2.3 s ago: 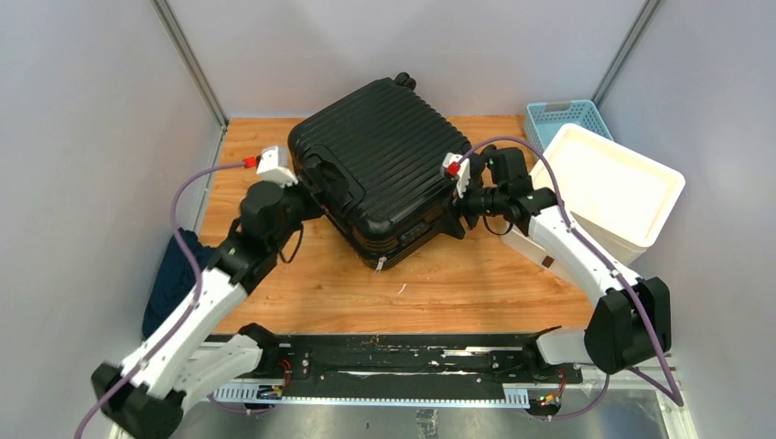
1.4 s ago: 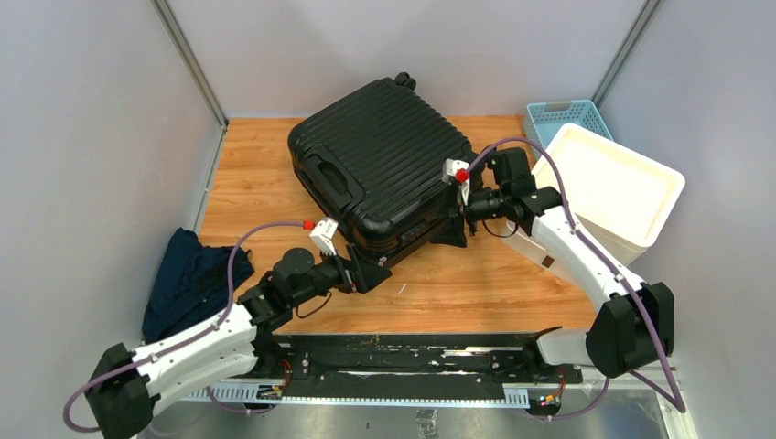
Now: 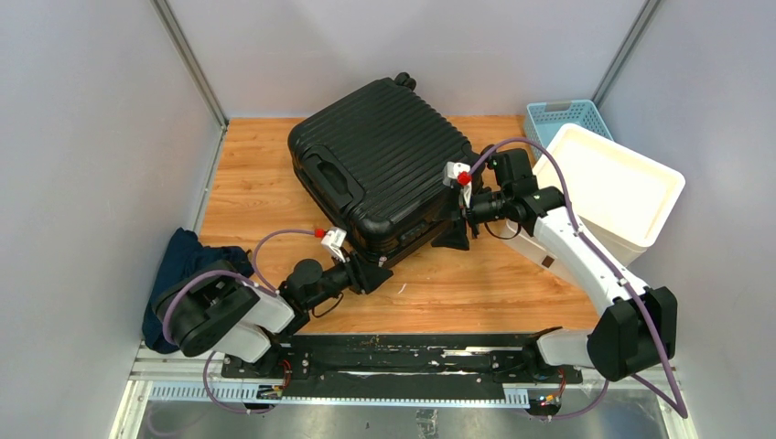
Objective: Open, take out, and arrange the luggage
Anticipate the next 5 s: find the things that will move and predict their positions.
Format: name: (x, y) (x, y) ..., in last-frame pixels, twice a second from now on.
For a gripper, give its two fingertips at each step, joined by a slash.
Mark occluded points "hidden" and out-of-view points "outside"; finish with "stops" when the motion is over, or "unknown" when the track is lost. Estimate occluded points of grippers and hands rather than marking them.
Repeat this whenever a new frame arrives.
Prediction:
robot's left gripper: (383, 267)/(392, 270) (386, 264)/(386, 264) (376, 262)/(376, 262) (373, 262)/(373, 262) (375, 260)/(375, 260) (375, 257)/(375, 257) (362, 257)/(362, 257) (349, 265)/(358, 267) (322, 272)/(347, 274) (344, 273)/(365, 279) (357, 268)/(374, 272)
robot's right gripper: (431, 243)/(431, 220) (431, 244)/(431, 220) (391, 229)/(389, 203) (323, 194)/(333, 177) (313, 196)/(328, 178) (322, 179)/(322, 179) (335, 192)/(336, 191) (316, 189)/(327, 169) (314, 193)/(323, 179) (322, 184)/(322, 184) (318, 194)/(321, 189)

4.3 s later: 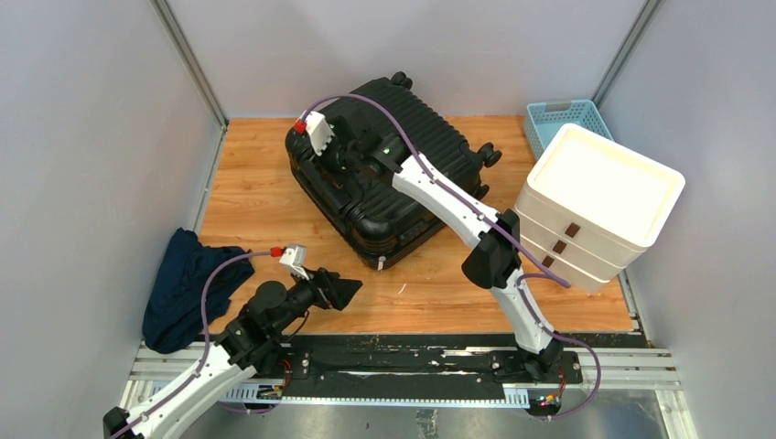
black ribbed suitcase: (383, 170) (383, 170) (383, 170) (383, 170) (382, 170) (380, 169) (377, 169) (399, 165) stops
robot's left gripper: (339, 275)/(360, 280) (352, 271)/(372, 276) (364, 271)/(379, 274) (382, 265)/(389, 265) (385, 264)/(385, 264) (375, 259)/(375, 259) (359, 259)/(359, 259) (351, 271)/(351, 271) (341, 238)/(365, 247) (335, 220)/(344, 216) (335, 210)/(341, 202)
robot's right gripper: (320, 179)/(320, 179) (320, 189)/(321, 187) (326, 204)/(329, 195) (366, 223)/(368, 213) (371, 226)/(372, 216) (323, 208)/(325, 196) (323, 210)/(329, 189) (355, 210)/(361, 189) (389, 244)/(388, 220) (418, 284)/(415, 265) (412, 288)/(411, 271)

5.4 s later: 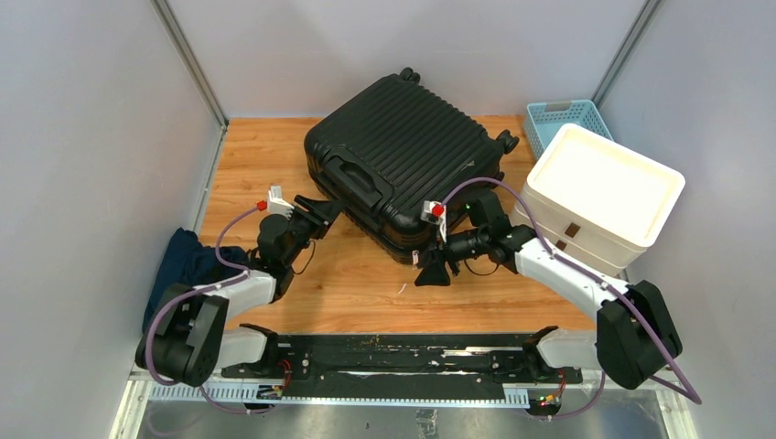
robot's right gripper: (415, 282)/(417, 267) (416, 275)/(424, 262) (411, 265)/(418, 255) (414, 253)/(414, 253) (409, 257)/(412, 253) (409, 260)/(414, 254) (411, 261)/(417, 255) (409, 257)/(413, 254) (409, 256)/(409, 256) (398, 261)/(398, 261) (383, 258)/(383, 258)

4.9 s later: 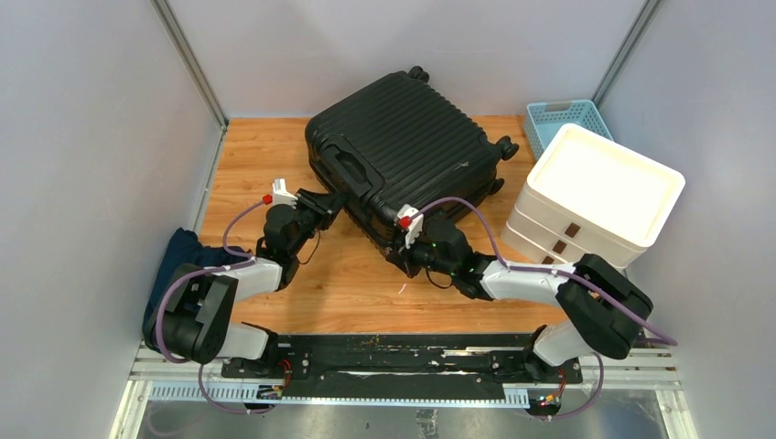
robot's left gripper: (348, 196)/(349, 193) (365, 206)/(367, 203) (365, 206)/(371, 202) (348, 236)/(358, 242) (330, 251)/(344, 255) (331, 255)/(344, 258) (352, 266)/(363, 273) (359, 268)/(373, 274) (358, 262)/(370, 269) (358, 263)/(370, 270) (373, 268)/(387, 276)
robot's right gripper: (384, 258)/(384, 258) (358, 269)/(360, 264) (392, 288)/(387, 278) (399, 221)/(395, 202) (359, 203)/(364, 186) (365, 203)/(370, 192) (364, 202)/(370, 192) (362, 205)/(370, 192) (354, 196)/(363, 177) (365, 195)/(366, 193) (362, 199)/(365, 194)

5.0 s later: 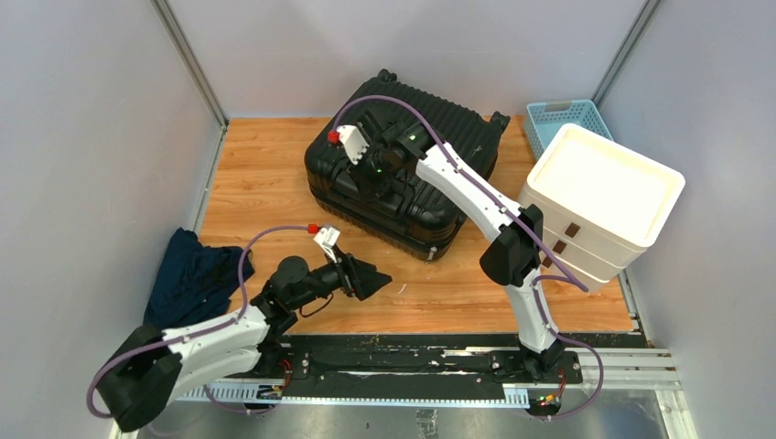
black ribbed suitcase: (404, 166) (403, 166) (403, 166) (403, 166) (404, 165) (403, 165) (401, 166) (402, 171) (406, 178) (418, 180) (424, 182)
robot's left gripper: (377, 268)/(391, 276) (404, 260)/(418, 267) (425, 256)/(435, 260) (433, 256)/(441, 260) (438, 254)/(443, 256) (442, 252)/(447, 253) (446, 250)/(446, 250) (429, 262)/(429, 262) (394, 261)/(394, 261) (360, 238)/(360, 238) (329, 234)/(329, 234)
robot's right gripper: (361, 200)/(365, 195) (360, 200)/(363, 195) (359, 201)/(363, 196) (361, 201)/(364, 196) (362, 200)/(365, 195) (363, 200)/(366, 195) (363, 201)/(367, 196) (371, 211)/(374, 206) (382, 223)/(384, 217) (414, 220)/(416, 214) (419, 229)/(420, 223)

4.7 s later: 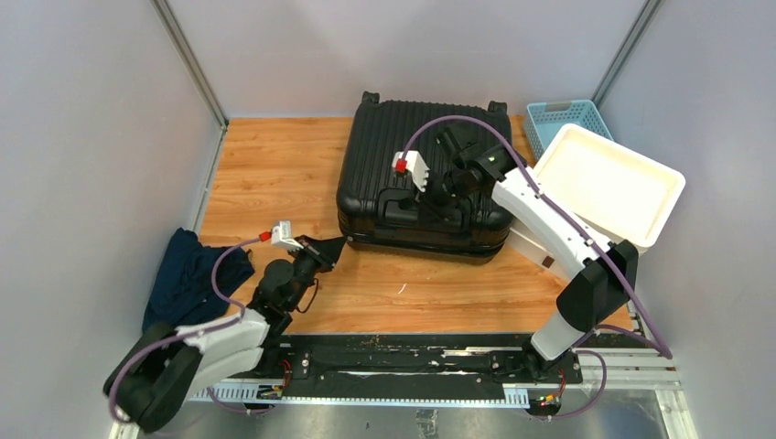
black ribbed suitcase: (424, 181) (424, 183) (421, 183) (419, 183) (419, 183) (420, 183) (421, 183) (414, 184) (396, 185) (371, 188) (359, 191)
robot's left gripper: (343, 236)/(343, 236) (327, 224)/(327, 224) (329, 201)/(329, 201) (294, 188)/(314, 179) (324, 189)/(342, 198) (384, 204)/(392, 246) (416, 213)/(414, 247) (419, 226)/(419, 236) (409, 226)/(411, 237) (384, 219)/(388, 227) (387, 212)/(387, 212)
robot's right gripper: (420, 222)/(421, 216) (418, 230)/(419, 224) (415, 233)/(415, 226) (404, 231)/(406, 220) (426, 240)/(423, 212) (467, 267)/(466, 235) (465, 266)/(464, 233) (465, 265)/(464, 233) (465, 264)/(464, 232) (473, 254)/(475, 224) (475, 204)/(480, 182)

